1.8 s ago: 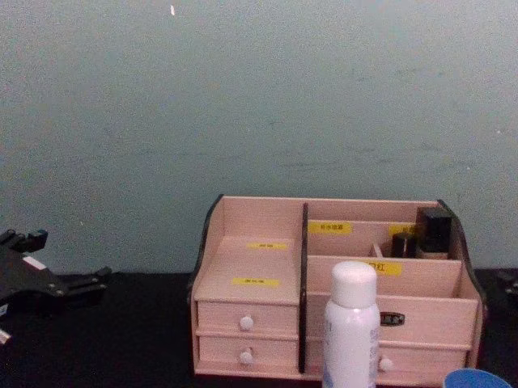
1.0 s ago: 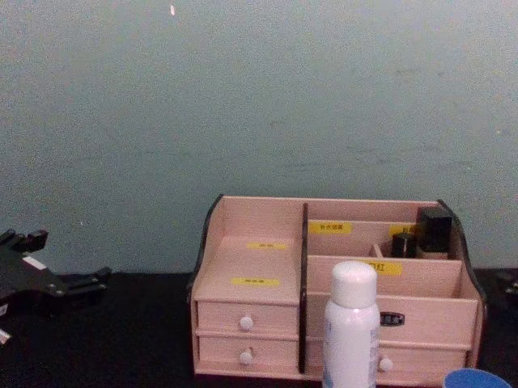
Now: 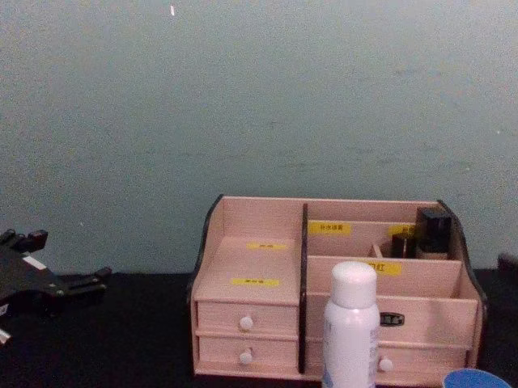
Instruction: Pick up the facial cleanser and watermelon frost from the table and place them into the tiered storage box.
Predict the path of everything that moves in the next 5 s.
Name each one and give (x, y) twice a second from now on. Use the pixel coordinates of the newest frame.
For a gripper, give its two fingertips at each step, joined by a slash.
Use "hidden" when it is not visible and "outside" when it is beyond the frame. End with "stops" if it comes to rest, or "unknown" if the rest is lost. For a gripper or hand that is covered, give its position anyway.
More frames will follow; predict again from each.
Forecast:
white spray bottle: (351, 340) (351, 340) (351, 340) (351, 340) (351, 340) (351, 340) (352, 339) (354, 333) (356, 327) (359, 304) (364, 213)
robot's right gripper: (507, 263)/outside (438, 346)/(474, 286) (380, 359)/(416, 308) (343, 351)/(383, 309) (327, 350)/(369, 312) (319, 354)/(361, 316) (320, 353)/(362, 315) (328, 343)/(353, 321) (328, 343)/(353, 321) (334, 304)/(359, 282) (341, 190)/(367, 177)

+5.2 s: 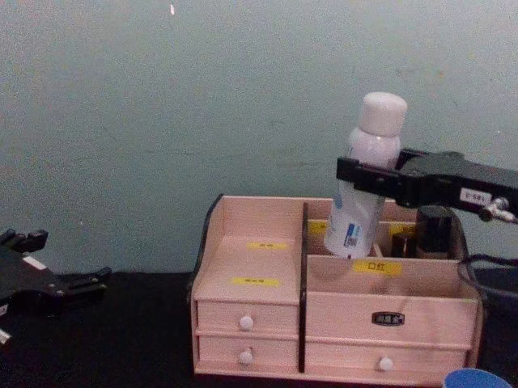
white spray bottle: (366, 176) (366, 181) (367, 185) (363, 202) (359, 222) (359, 228) (358, 228) (355, 230) stops
robot's right gripper: (344, 167)/(372, 156) (344, 171)/(372, 162) (346, 176)/(375, 167) (343, 195)/(371, 184) (338, 220)/(366, 208) (339, 223)/(366, 212) (336, 224)/(369, 210) (330, 227)/(376, 208) (345, 199)/(393, 179) (398, 206)/(442, 179) (456, 298)/(493, 258)

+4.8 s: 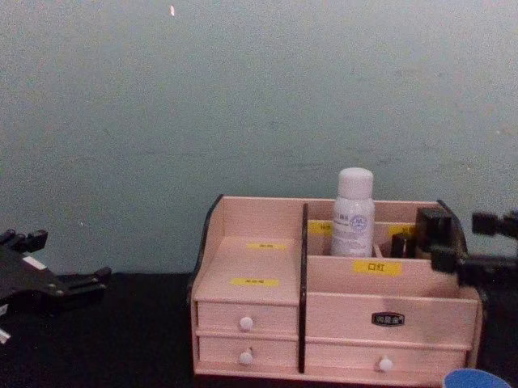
robot's right gripper: (438, 262)/(478, 227) (465, 351)/(498, 305) (466, 385)/(497, 337) outside/(497, 359) outside/(496, 373) outside/(495, 376) outside/(494, 379) outside/(494, 380) outside/(492, 381) outside/(488, 385) outside/(485, 381)

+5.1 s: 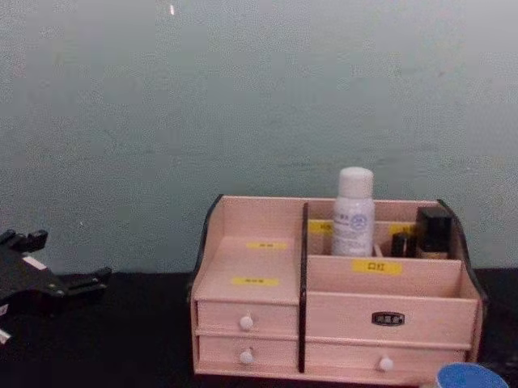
clear jar with blue lid: (468, 382) (414, 358) (361, 305) (308, 252) (279, 229) (268, 237) (263, 244) (264, 243) (262, 246) stops
robot's right gripper: outside/(481, 377) (411, 357)/(431, 323) (335, 278)/(359, 249) (284, 232)/(311, 209) (264, 217)/(292, 199) (252, 230)/(281, 212) (247, 238)/(277, 220) (249, 235)/(279, 219) (245, 237)/(282, 218) (245, 224)/(287, 201) (285, 226)/(323, 197)

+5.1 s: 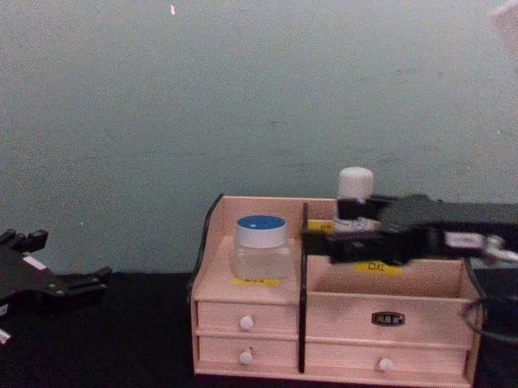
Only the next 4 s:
robot's right gripper: (308, 243)/(342, 210) (471, 257)/(516, 225) outside outside stops

